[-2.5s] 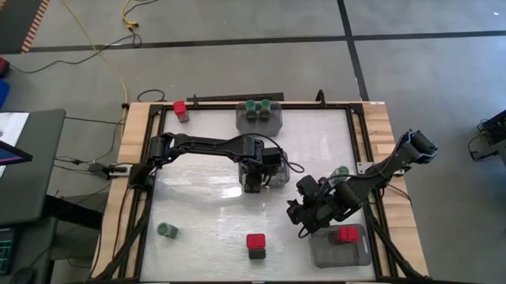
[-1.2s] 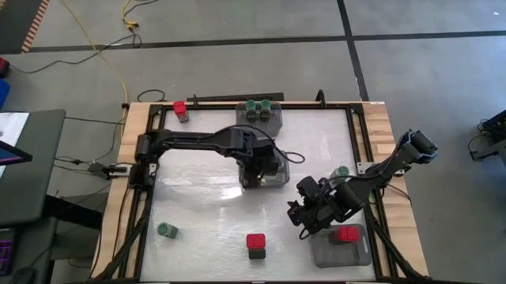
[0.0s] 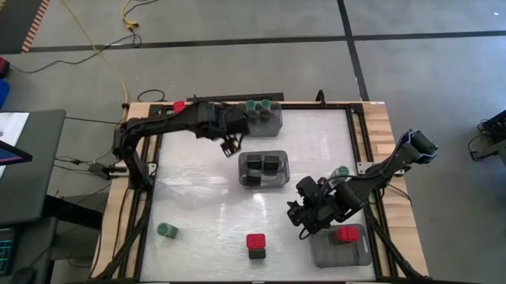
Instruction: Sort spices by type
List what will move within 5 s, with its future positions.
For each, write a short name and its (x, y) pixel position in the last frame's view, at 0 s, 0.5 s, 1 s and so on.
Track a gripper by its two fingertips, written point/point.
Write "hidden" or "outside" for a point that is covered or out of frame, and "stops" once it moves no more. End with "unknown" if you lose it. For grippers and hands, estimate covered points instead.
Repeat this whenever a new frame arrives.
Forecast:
red-capped spice jar: (181, 111) (181, 111) (181, 111) (181, 111) (181, 111) (181, 111) (181, 111) (182, 111) (186, 113) (206, 123) (226, 133)
robot's left gripper: (220, 122)/(229, 137) (191, 93)/(205, 102) (169, 98)/(184, 102) (172, 105)/(187, 105) (172, 103)/(187, 102) (176, 114)/(190, 113) (176, 113)/(190, 113) (176, 113)/(190, 113) (176, 114)/(186, 114) (181, 114)/(190, 115) (220, 133)/(227, 137)

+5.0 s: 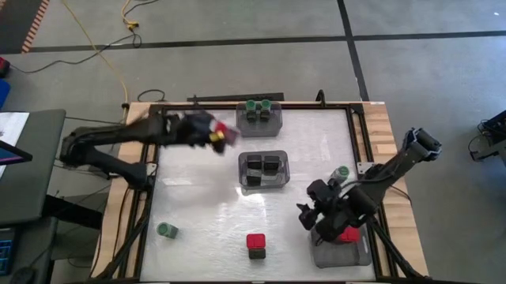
red-capped spice jar: (226, 133) (249, 168) (273, 204) (276, 211) (277, 208) (279, 205) (279, 204) (279, 202) (298, 194) (296, 192) (286, 187)
robot's left gripper: (220, 133)/(227, 137) (264, 191)/(268, 202) (270, 206)/(273, 218) (271, 204)/(272, 217) (272, 203)/(272, 215) (273, 198)/(273, 210) (273, 198)/(274, 210) (273, 196)/(275, 211) (255, 181)/(260, 197) (276, 182)/(277, 199) (276, 183)/(276, 200)
robot's right gripper: (297, 205)/(307, 193) (306, 216)/(314, 203) (314, 231)/(319, 214) (285, 219)/(287, 201) (275, 212)/(275, 194) (275, 209)/(274, 192) (276, 207)/(275, 194) (277, 207)/(276, 194) (300, 197)/(302, 183) (298, 197)/(301, 184) (288, 190)/(291, 175)

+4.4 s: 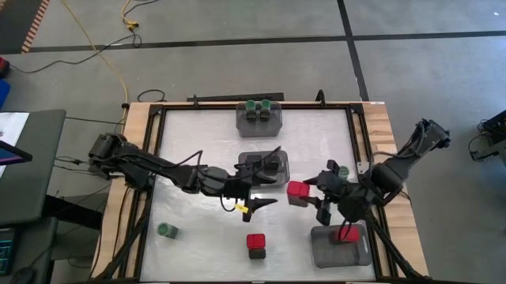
red-capped spice jar: (298, 193) (287, 188) (280, 183) (280, 183) (279, 184) (277, 185) (275, 184) stops
robot's left gripper: (276, 182)/(277, 199) (275, 182)/(276, 200) (278, 178)/(278, 195) (279, 181)/(278, 192) (279, 180)/(278, 191) (275, 179)/(275, 190) (270, 180)/(270, 191) stops
robot's right gripper: (300, 198)/(304, 184) (290, 192)/(294, 177) (283, 187)/(286, 172) (283, 187)/(286, 172) (283, 187)/(286, 170) (289, 179)/(293, 157) (287, 190)/(291, 169) (275, 196)/(278, 176) (272, 192)/(276, 173) stops

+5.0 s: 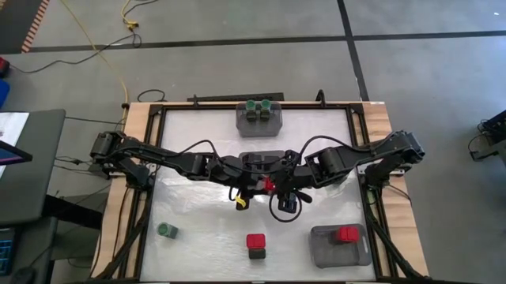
red-capped spice jar: (272, 184) (272, 184) (271, 183) hidden (329, 226) (327, 234) (326, 235) (326, 236) hidden hidden hidden
robot's right gripper: (272, 192)/(275, 176) (273, 191)/(275, 177) (272, 190)/(275, 176) (302, 199)/(304, 185) (337, 233)/(336, 217) (333, 242)/(332, 228) stops

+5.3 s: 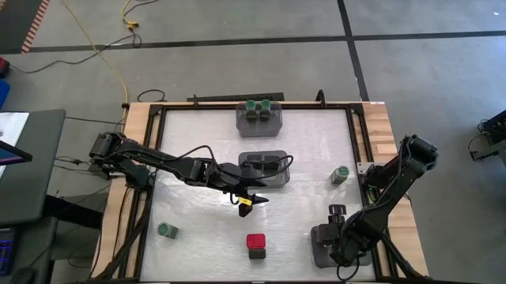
robot's left gripper: (267, 187)/(268, 200) (267, 187)/(268, 200) (267, 187)/(268, 200) (266, 187)/(268, 200) (262, 184)/(266, 200) (246, 189)/(249, 205) (248, 199)/(250, 217) (241, 214)/(244, 233) (238, 221)/(241, 240) (242, 226)/(244, 245) (250, 215)/(253, 234)
robot's right gripper: (331, 243)/(330, 229) (329, 244)/(328, 227) (331, 240)/(330, 221) (309, 216)/(314, 198) (298, 209)/(304, 193) (295, 205)/(302, 190) (311, 209)/(317, 192) (326, 213)/(330, 195) stops

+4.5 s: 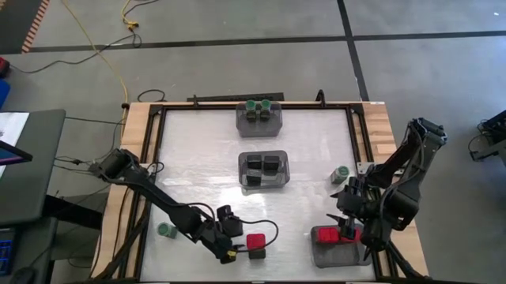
red-capped spice jar: (255, 241) (256, 241) (257, 240) (257, 240) (257, 240) (259, 237) (263, 232) (267, 226) (267, 226) (267, 226) hidden
robot's left gripper: (242, 226)/(244, 245) (250, 215)/(253, 234) (258, 216)/(259, 236) (245, 223)/(246, 243) (241, 223)/(243, 242) (249, 226)/(252, 245) (264, 214)/(267, 231) (266, 212)/(267, 232) (253, 207)/(254, 227) (236, 198)/(237, 217) (233, 197)/(233, 216)
robot's right gripper: (327, 214)/(331, 196) (326, 215)/(330, 197) (326, 215)/(330, 197) (326, 215)/(330, 197) (326, 215)/(330, 197) (326, 215)/(330, 197) (324, 219)/(328, 200) (316, 218)/(320, 200) (292, 224)/(294, 205) (268, 233)/(270, 215) (265, 230)/(268, 212)

